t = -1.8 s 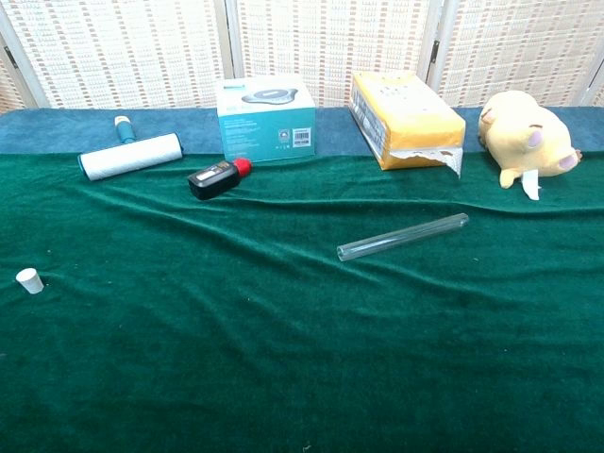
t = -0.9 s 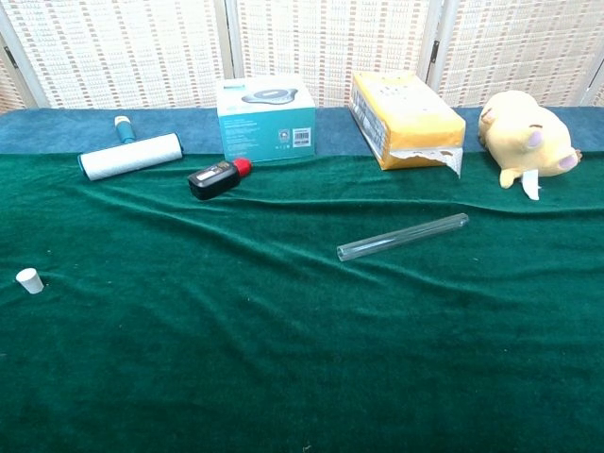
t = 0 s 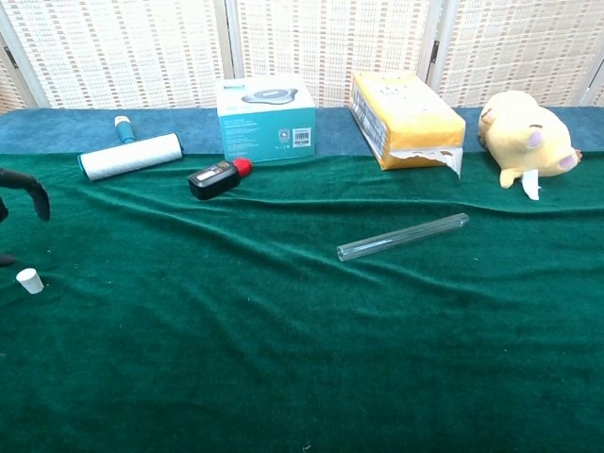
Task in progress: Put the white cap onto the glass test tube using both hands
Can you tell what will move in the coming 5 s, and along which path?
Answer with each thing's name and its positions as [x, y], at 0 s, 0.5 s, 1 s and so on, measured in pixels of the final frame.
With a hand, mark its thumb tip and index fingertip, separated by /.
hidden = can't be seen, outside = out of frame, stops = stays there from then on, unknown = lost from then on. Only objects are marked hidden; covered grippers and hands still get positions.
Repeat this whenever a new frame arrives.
white cap: [30, 281] [30, 281] [30, 281] [30, 281] [33, 272] [36, 258] [30, 252] [22, 257] [22, 262] [19, 266] [16, 268]
left robot hand: [14, 260]/[45, 219] [30, 280]/[48, 255] [22, 290]/[37, 269] [25, 285]/[36, 270] [29, 276]/[36, 260] [32, 262]/[37, 246] [25, 256]/[30, 240] [17, 261]/[22, 244] [17, 267]/[22, 250] [14, 271]/[18, 254] [11, 273]/[15, 256]
right robot hand: outside outside outside outside outside outside [525, 189]/[488, 156] [439, 226]/[415, 204] [423, 242]/[402, 221] [416, 245]/[398, 229] [410, 245]/[396, 231]

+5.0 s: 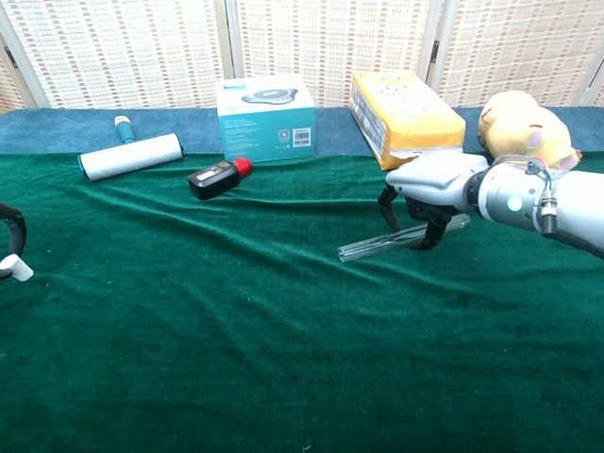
white cap: [16, 268] [19, 262] [33, 219] [95, 139] [148, 119] [191, 126] [199, 119] [198, 122] stops
glass test tube: [404, 238] [405, 236] [398, 214] [361, 206] [302, 210] [271, 202] [268, 198] [269, 197] [267, 195] [264, 194] [260, 194]
left robot hand: [11, 273]/[15, 256] [14, 267]/[18, 251] [27, 224]/[30, 206] [87, 143]/[91, 125] [138, 124]/[143, 104] [181, 132]/[188, 110] [191, 124]/[196, 102] [190, 126]/[195, 105] [187, 125]/[193, 104] [193, 128]/[199, 107] [196, 132]/[201, 110]
right robot hand: [410, 245]/[396, 231] [412, 243]/[399, 228] [407, 224]/[396, 205] [370, 222]/[366, 201] [310, 226]/[310, 208] [281, 221]/[280, 201] [277, 217]/[277, 198] [278, 214]/[278, 195] [277, 213]/[277, 194] [269, 210]/[269, 191] [263, 209]/[263, 190]

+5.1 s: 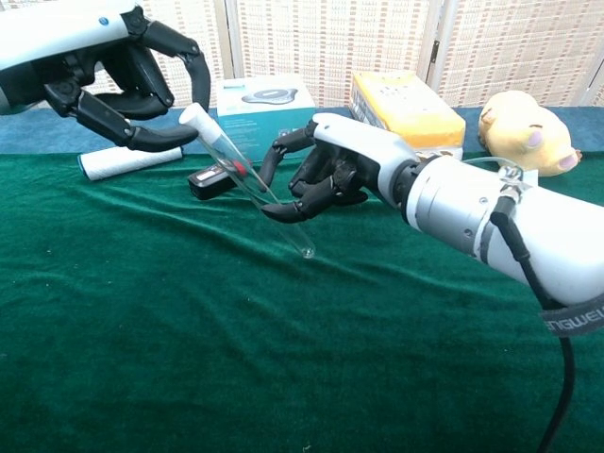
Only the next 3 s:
white cap: [200, 124] [209, 155] [250, 210] [253, 260] [241, 271] [242, 264] [242, 264]
glass test tube: [259, 194] [284, 198] [338, 213] [331, 244] [316, 259] stops
left robot hand: [196, 133]/[201, 110] [174, 138]/[212, 55] [128, 132]/[171, 32] [109, 149]/[150, 53] [97, 154]/[138, 57] [87, 149]/[123, 52] outside
right robot hand: [262, 209]/[262, 190] [289, 212]/[288, 192] [339, 224]/[335, 205] [331, 252]/[328, 235] [318, 265]/[315, 250] [319, 252]/[302, 212] [519, 132]/[464, 102]

